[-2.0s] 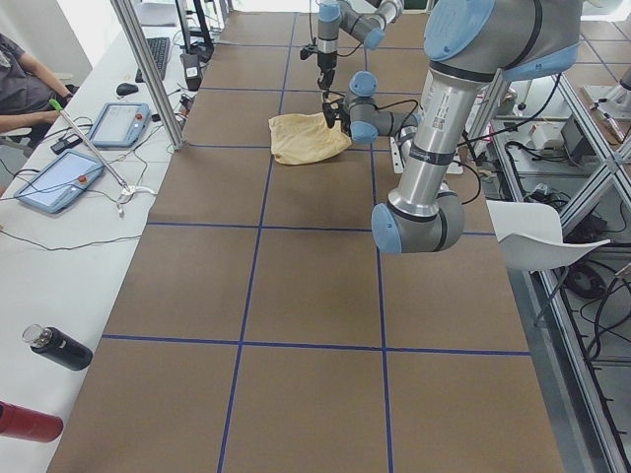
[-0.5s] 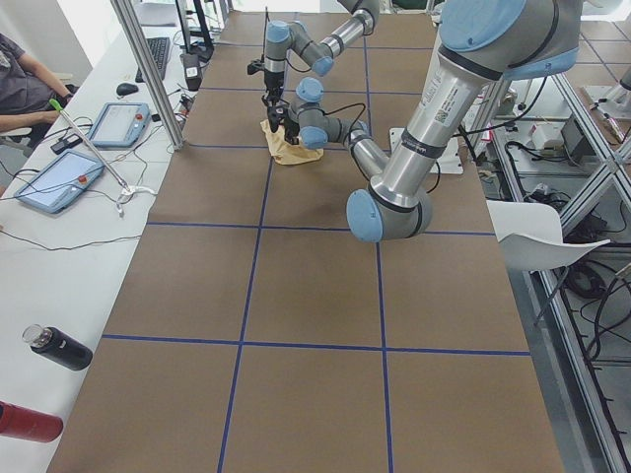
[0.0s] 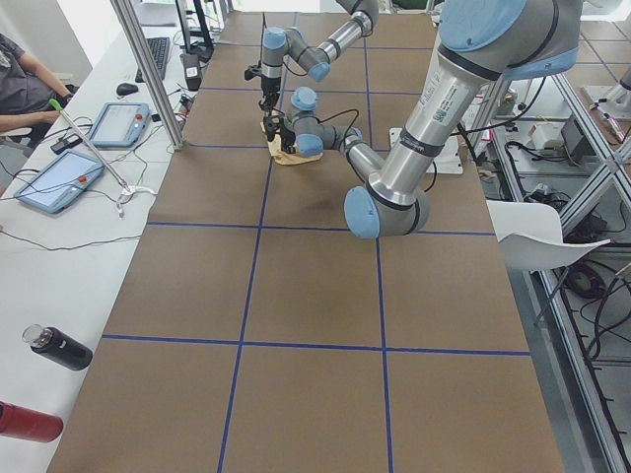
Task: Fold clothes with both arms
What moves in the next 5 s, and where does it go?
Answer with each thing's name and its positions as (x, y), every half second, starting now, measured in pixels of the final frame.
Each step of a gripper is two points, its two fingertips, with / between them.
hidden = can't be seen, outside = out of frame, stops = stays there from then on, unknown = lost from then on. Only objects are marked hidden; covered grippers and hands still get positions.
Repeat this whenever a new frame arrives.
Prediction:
robot's left gripper: (283, 149)/(282, 149) (282, 149)/(282, 148) (278, 150)/(276, 141) (281, 154)/(276, 133) (282, 157)/(278, 135) (281, 159)/(277, 137) (279, 160)/(275, 138) (275, 160)/(272, 138) (271, 160)/(267, 138) (268, 162)/(263, 140) (267, 163)/(263, 141)
robot's right gripper: (268, 119)/(269, 119) (268, 122)/(268, 122) (263, 122)/(268, 118) (272, 120)/(280, 113) (296, 136)/(299, 125) (293, 142)/(291, 129) (283, 148)/(281, 135) (266, 148)/(265, 135) (262, 150)/(261, 136) (267, 154)/(266, 141) (267, 155)/(265, 142)

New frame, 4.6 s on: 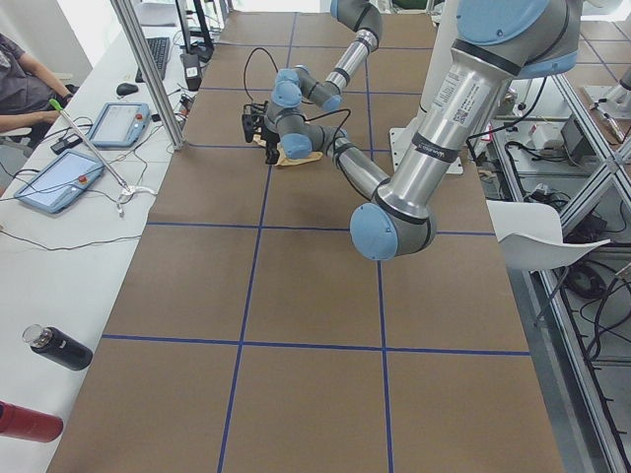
robot's left gripper: (268, 162)/(263, 140) (267, 163)/(263, 141) (266, 172)/(265, 149) (256, 200)/(264, 177) (227, 251)/(241, 227) (209, 293)/(229, 269) (216, 330)/(235, 304) (225, 361)/(247, 331) (269, 345)/(281, 311) (281, 341)/(289, 306) (281, 343)/(289, 308)
robot's right gripper: (268, 155)/(266, 142) (265, 155)/(264, 141) (258, 136)/(258, 124) (258, 93)/(259, 83) (274, 51)/(270, 41) (290, 28)/(286, 19) (298, 22)/(296, 13) (304, 14)/(304, 6) (306, 14)/(307, 6) (310, 15)/(310, 7) (315, 15)/(316, 7)

